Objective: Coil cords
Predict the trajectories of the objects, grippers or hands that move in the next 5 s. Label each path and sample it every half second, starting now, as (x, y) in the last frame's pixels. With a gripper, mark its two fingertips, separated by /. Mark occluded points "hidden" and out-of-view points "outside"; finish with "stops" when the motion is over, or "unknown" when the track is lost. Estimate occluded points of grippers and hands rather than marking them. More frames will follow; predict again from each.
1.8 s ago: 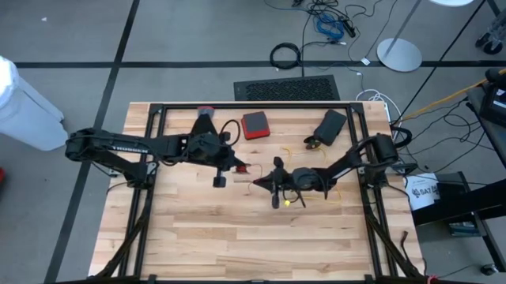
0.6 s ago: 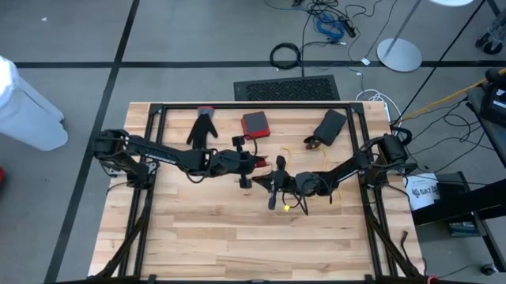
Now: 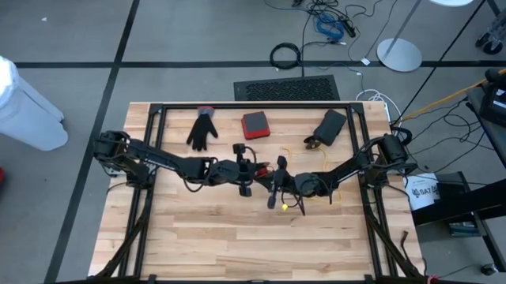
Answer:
robot's left gripper: (263, 165)/(263, 165) (264, 163)/(264, 163) (267, 161)/(267, 161) (267, 161)/(267, 161) (266, 162)/(267, 162) (262, 161)/(262, 162) (262, 164)/(262, 164) (262, 160)/(262, 161) (260, 158)/(260, 159) (268, 155)/(268, 155) (270, 158)/(271, 158)
robot's right gripper: (253, 177)/(253, 177) (251, 174)/(251, 174) (252, 171)/(252, 171) (253, 171)/(253, 171) (257, 174)/(257, 174) (267, 175)/(267, 175) (271, 172)/(271, 172) (268, 174)/(268, 174) (266, 176)/(266, 176) (262, 186)/(262, 186) (263, 182)/(263, 182)

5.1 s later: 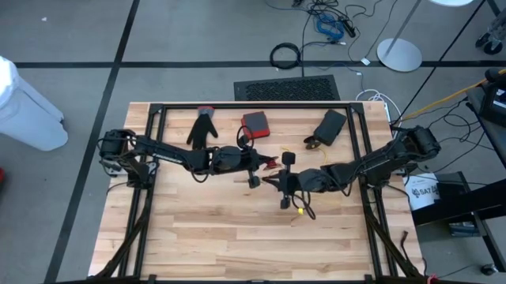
robot's right gripper: (263, 179)/(263, 179) (256, 172)/(256, 172) (251, 168)/(251, 168) (262, 167)/(262, 167) (274, 164)/(274, 164) (268, 176)/(270, 171) (277, 194)/(279, 190) (290, 187)/(292, 183) (270, 191)/(272, 186) (257, 199)/(257, 194) (253, 197)/(253, 193)

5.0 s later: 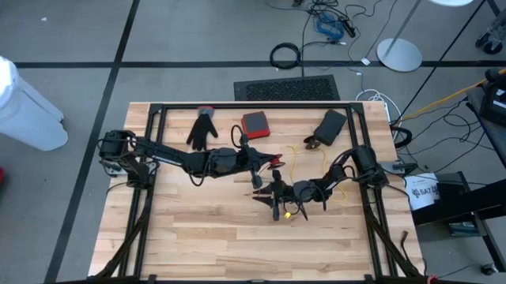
red cord: (274, 163) (274, 163) (269, 166) (265, 169) (261, 170) (255, 172) (254, 173) (259, 167) (267, 160) (271, 160) (266, 165)
robot's left gripper: (274, 156)/(274, 156) (274, 156)/(274, 157) (275, 168)/(275, 168) (264, 167)/(264, 167) (259, 163)/(259, 163) (250, 164)/(250, 164) (250, 167)/(250, 167) (259, 162)/(259, 163) (267, 153)/(267, 154) (271, 149)/(271, 150) (265, 159)/(266, 160)
robot's right gripper: (253, 197)/(253, 193) (255, 193)/(255, 192) (259, 180)/(259, 180) (268, 176)/(268, 176) (268, 178)/(268, 178) (268, 179)/(268, 179) (263, 179)/(263, 179) (248, 179)/(248, 179) (255, 167)/(255, 167) (261, 164)/(261, 164) (271, 163)/(271, 163)

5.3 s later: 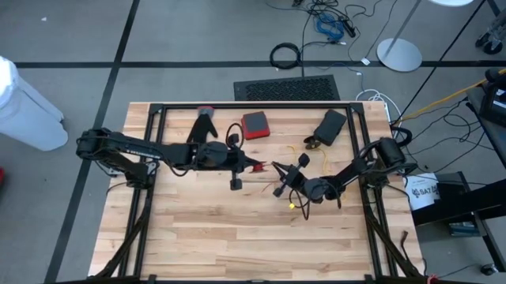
red cord: (259, 168) (261, 164) (262, 160) (265, 154) (269, 146) stops
robot's left gripper: (258, 162)/(258, 163) (256, 157)/(256, 157) (261, 151)/(261, 151) (263, 144)/(263, 145) (265, 139)/(265, 139) (266, 136)/(266, 137) (266, 134)/(266, 135) (266, 135)/(267, 136) stops
robot's right gripper: (273, 162)/(273, 162) (270, 164)/(270, 164) (266, 166)/(266, 166) (263, 164)/(263, 164) (263, 166)/(263, 165) (263, 172)/(263, 172) (271, 196)/(271, 195) (281, 181)/(283, 179) (283, 177)/(286, 174) (281, 170)/(283, 168) (282, 171)/(284, 169)

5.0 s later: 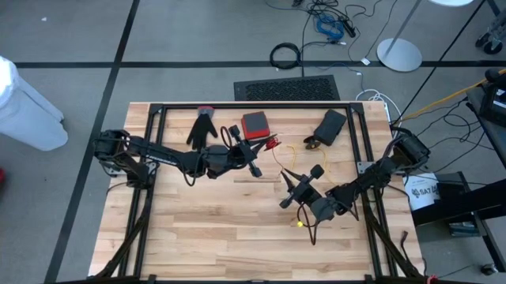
robot's right gripper: (282, 171)/(284, 169) (280, 167)/(283, 165) (275, 166)/(276, 165) (275, 164)/(275, 164) (273, 164)/(273, 164) (278, 164)/(278, 163) (283, 161)/(288, 157) (282, 156)/(287, 152) (285, 153)/(285, 153) (288, 153)/(288, 153) (290, 153)/(290, 153)

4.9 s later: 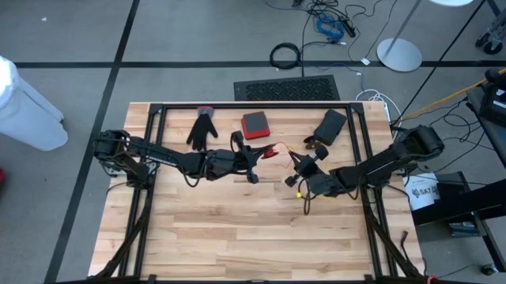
robot's right gripper: (289, 152)/(289, 152) (281, 160)/(281, 160) (270, 160)/(270, 160) (264, 160)/(264, 160) (269, 157)/(269, 157) (271, 157)/(271, 157) (273, 157)/(273, 156) (263, 170)/(265, 167) (257, 174)/(259, 168) (253, 173)/(255, 167) (249, 172)/(252, 166)

